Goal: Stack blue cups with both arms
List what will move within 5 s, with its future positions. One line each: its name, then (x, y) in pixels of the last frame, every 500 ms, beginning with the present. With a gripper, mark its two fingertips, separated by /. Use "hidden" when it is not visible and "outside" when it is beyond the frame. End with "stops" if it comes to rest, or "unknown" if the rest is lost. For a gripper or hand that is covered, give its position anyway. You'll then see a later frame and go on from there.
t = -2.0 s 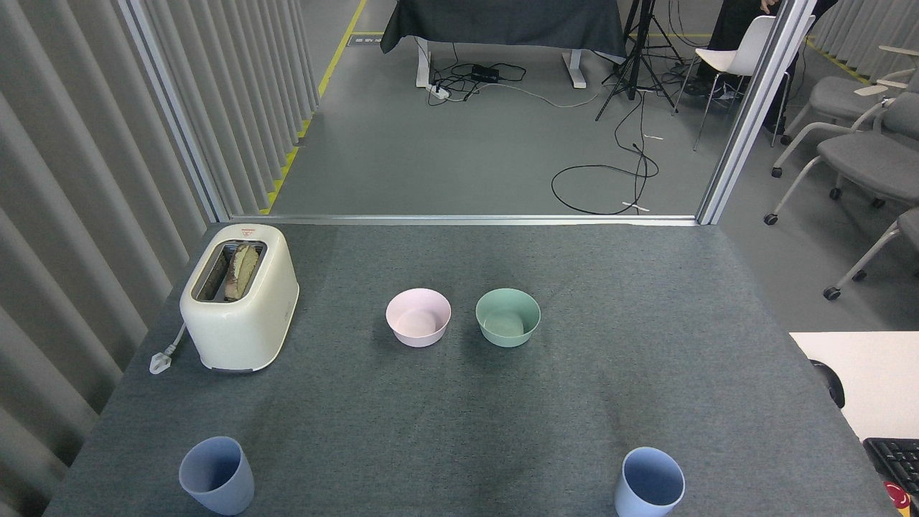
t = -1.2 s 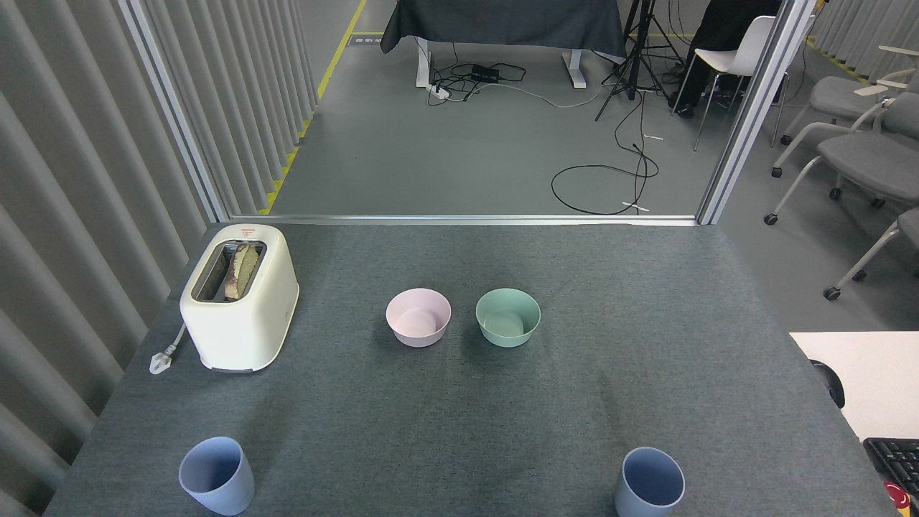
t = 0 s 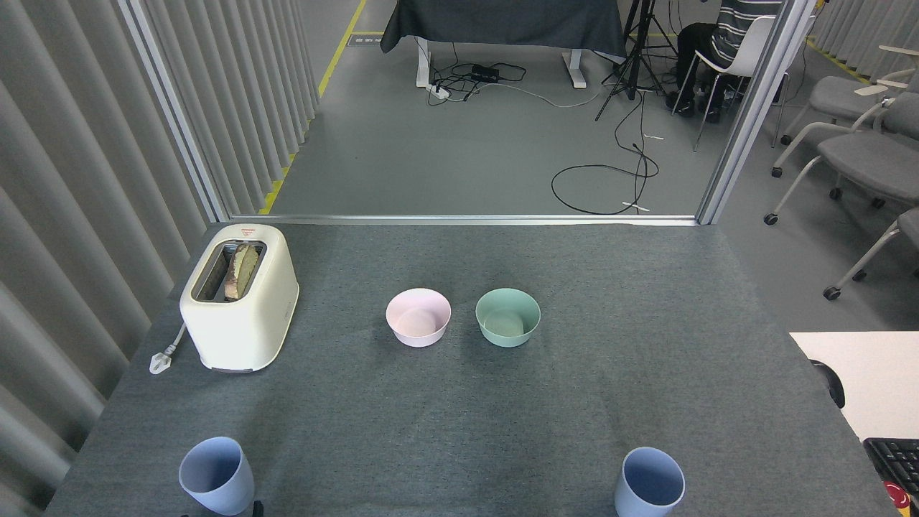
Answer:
blue cup: (217, 475) (217, 475) (218, 473) (357, 479) (422, 473) (447, 466) (454, 468) stops
robot's left gripper: outside/(263, 506) (204, 493)/(268, 481) (221, 475)/(255, 469) (356, 472)/(389, 480) (435, 465)/(467, 480) (438, 458)/(472, 474) (449, 464)/(492, 487) (434, 470)/(489, 497) (415, 509)/outside outside outside
robot's right gripper: outside outside outside outside outside outside outside outside outside outside (697, 515)/outside

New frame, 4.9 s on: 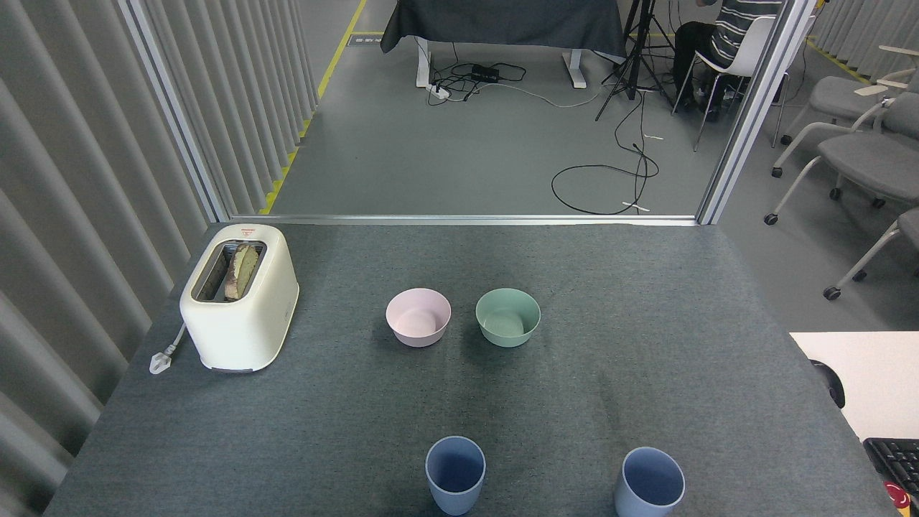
blue cup: (649, 484) (649, 484) (649, 484) (649, 484) (643, 474) (543, 406) (476, 402) (470, 423) (465, 432) (461, 438) (458, 448)
robot's right gripper: outside (670, 508)/outside (669, 497)/(612, 516) (664, 478)/(608, 496) (635, 468)/(606, 479) (549, 363)/(520, 376) (467, 389)/(435, 408) (467, 409)/(435, 430) (462, 418)/(428, 441) (459, 423)/(425, 446) (472, 426)/(419, 464)

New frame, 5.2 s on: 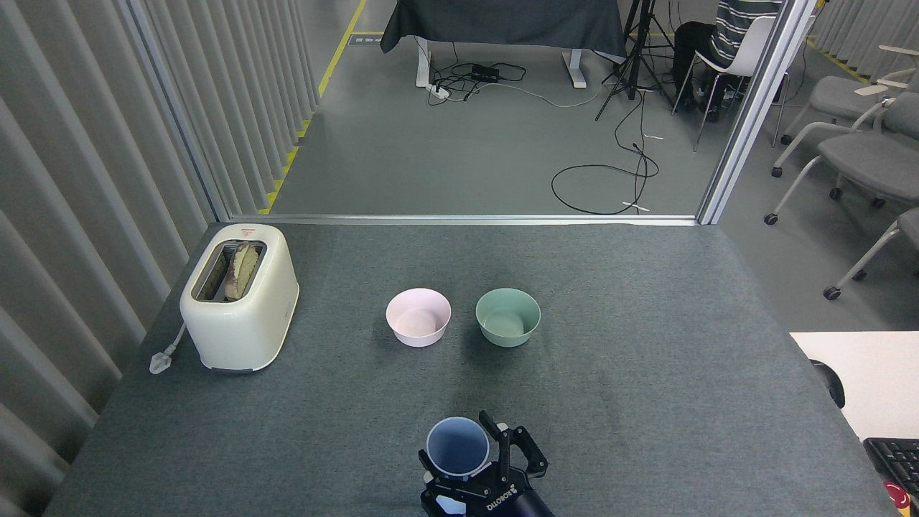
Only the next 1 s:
robot's right gripper: (475, 412)/(419, 449) (559, 384)/(500, 407) (663, 511)/outside

